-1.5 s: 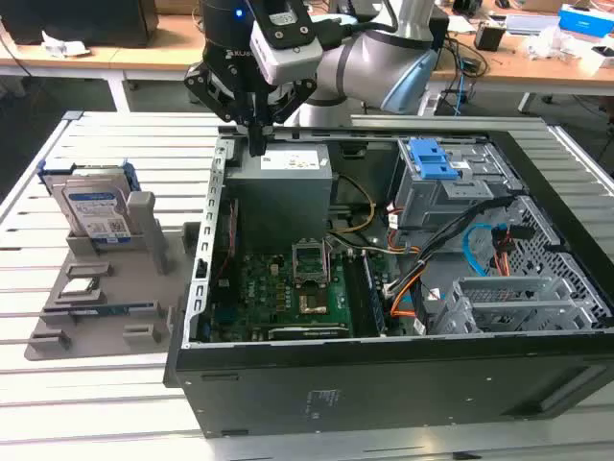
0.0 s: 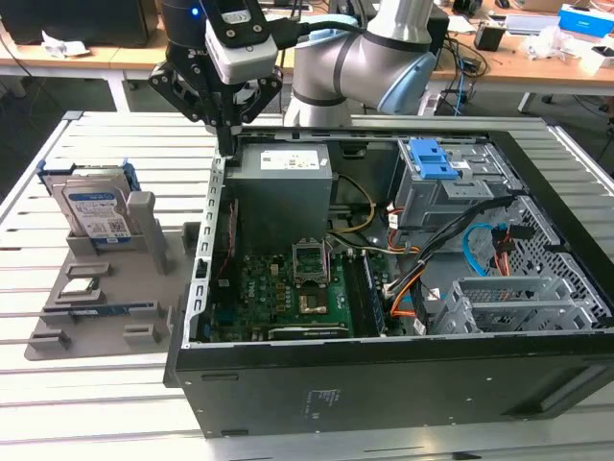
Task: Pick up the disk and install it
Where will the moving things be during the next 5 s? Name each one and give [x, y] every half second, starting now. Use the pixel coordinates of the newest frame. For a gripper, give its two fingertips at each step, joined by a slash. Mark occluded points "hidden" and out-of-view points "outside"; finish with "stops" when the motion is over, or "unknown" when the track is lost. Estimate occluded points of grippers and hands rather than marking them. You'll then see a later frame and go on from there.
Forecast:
black two-finger gripper: [224, 156]/[231, 156] [219, 156]/[227, 156] [215, 156]/[222, 156] [206, 156]/[214, 156] [197, 156]/[205, 156] [188, 156]/[196, 156] [178, 156]/[186, 156] [170, 156]/[177, 156] [162, 156]/[170, 156] [153, 156]/[161, 156] [142, 156]/[150, 155]

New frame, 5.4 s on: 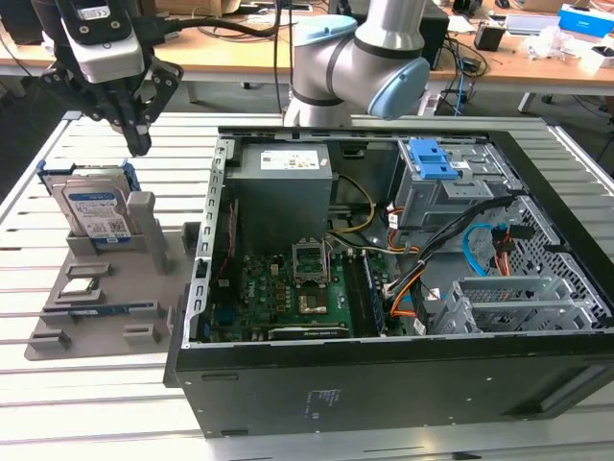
black two-finger gripper: [135, 156]/[143, 155] [130, 156]/[137, 155] [121, 156]/[129, 155] [110, 156]/[118, 155] [102, 156]/[109, 155] [93, 156]/[101, 155] [85, 156]/[93, 155] [77, 156]/[84, 155] [67, 156]/[75, 155] [60, 156]/[67, 154] [51, 156]/[59, 154]

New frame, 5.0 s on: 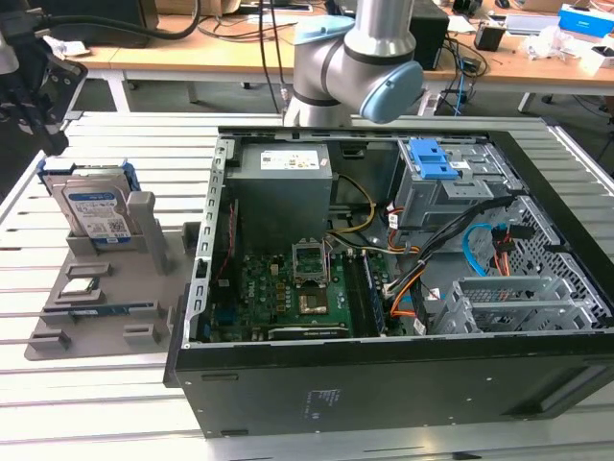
black two-finger gripper: [51, 156]/[59, 154] [42, 155]/[49, 154] [32, 155]/[40, 154] [23, 154]/[30, 154] [13, 154]/[20, 153] [3, 154]/[10, 153] outside outside outside outside outside

